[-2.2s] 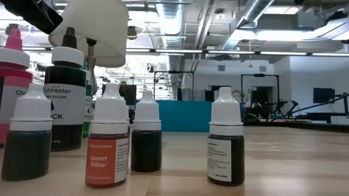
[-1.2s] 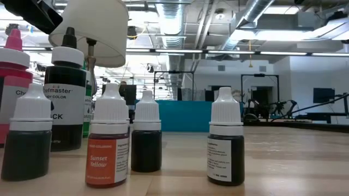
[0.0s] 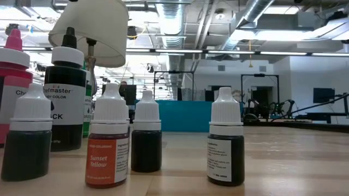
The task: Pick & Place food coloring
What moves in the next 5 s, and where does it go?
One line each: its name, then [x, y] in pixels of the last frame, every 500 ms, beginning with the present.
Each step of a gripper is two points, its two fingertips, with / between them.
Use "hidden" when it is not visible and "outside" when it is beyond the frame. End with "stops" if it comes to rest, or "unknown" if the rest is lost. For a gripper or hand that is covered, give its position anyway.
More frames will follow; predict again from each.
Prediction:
robot's left gripper: outside outside outside outside outside [69, 12]/[69, 12] [72, 56]/[62, 47] [82, 73]/[73, 67] [88, 69]/[80, 62] [91, 66]/[82, 60] [92, 67]/[83, 61]

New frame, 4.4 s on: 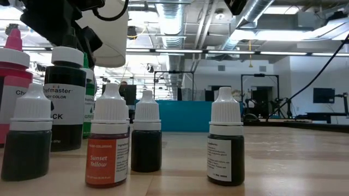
green food coloring bottle: [82, 100] [82, 100] [82, 100] [81, 100] [80, 100] [80, 100] [80, 100] [82, 100] [92, 91] [104, 80] [120, 75]
robot's left gripper: [91, 66]/[82, 60] [92, 67]/[83, 61] [92, 67]/[83, 61] [93, 74]/[84, 68] [96, 64]/[87, 58] [89, 68]/[79, 61] [90, 68]/[81, 62] [88, 66]/[84, 64] [86, 69]/[84, 68] [97, 60]/[96, 59] [131, 30]/[131, 29]

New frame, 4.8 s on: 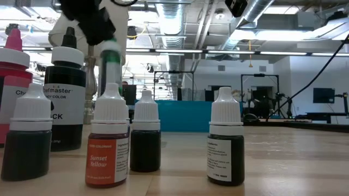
green food coloring bottle: [111, 73] [133, 78] [156, 83] [162, 91] [159, 99] [155, 108] [154, 110] stops
robot's left gripper: [115, 39]/[114, 38] [147, 31]/[147, 30] [157, 56]/[158, 55] [163, 75]/[164, 75] [157, 81]/[157, 81] [154, 86]/[154, 86] [154, 86]/[154, 87] [152, 85]/[155, 86] [163, 59]/[165, 58] outside outside

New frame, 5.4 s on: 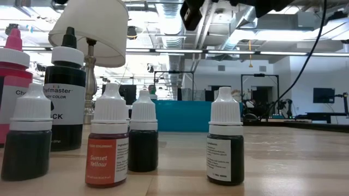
pink food coloring bottle: [11, 94] [11, 94] [11, 94] [11, 94] [11, 94] [11, 93] [12, 94] [22, 96] hidden [119, 70] [156, 58]
robot's left gripper: outside outside outside [29, 18]/outside [27, 48]/[8, 32] [26, 56]/[4, 43] [26, 52]/[19, 48] [52, 54]/[49, 52] [86, 56]/[85, 54] [121, 38]/[122, 37] [155, 31]/[155, 30]
robot's right gripper: outside outside outside outside outside outside outside outside outside outside/[208, 6] outside

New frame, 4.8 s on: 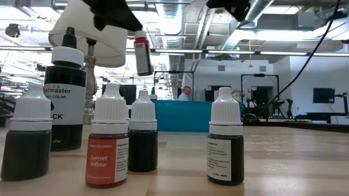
pink food coloring bottle: [143, 52] [175, 66] [176, 82] [173, 95] [168, 100] [169, 106] [169, 109] [166, 110] stops
robot's left gripper: [142, 30]/[142, 29] [173, 46]/[174, 45] [180, 67]/[181, 67] [173, 77]/[174, 76] [167, 80]/[168, 80] [170, 92]/[171, 92] [169, 90]/[170, 90] [165, 92]/[168, 92] [167, 81]/[171, 81] [160, 23]/[162, 17] outside
robot's right gripper: outside/[211, 4] outside outside outside outside outside outside outside outside outside outside

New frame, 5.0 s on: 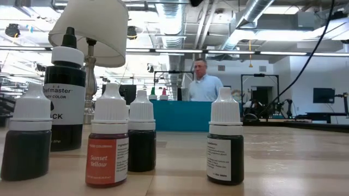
large black food coloring bottle: [64, 95] [64, 95] [64, 95] [64, 95] [64, 95] [64, 95] [65, 95] [69, 95] [74, 97] [92, 98] [100, 98]
robot's left gripper: outside outside outside [76, 29]/[58, 10] [84, 37]/[67, 20] [85, 49]/[65, 33] [83, 56]/[67, 44] [80, 54]/[72, 48] [92, 54]/[86, 49] [95, 52]/[95, 51] [93, 49]/[90, 46]
robot's right gripper: outside outside outside outside outside outside/[176, 0] outside/[176, 1] outside/[176, 2] outside/[178, 4] outside/[179, 6] outside/[181, 9]

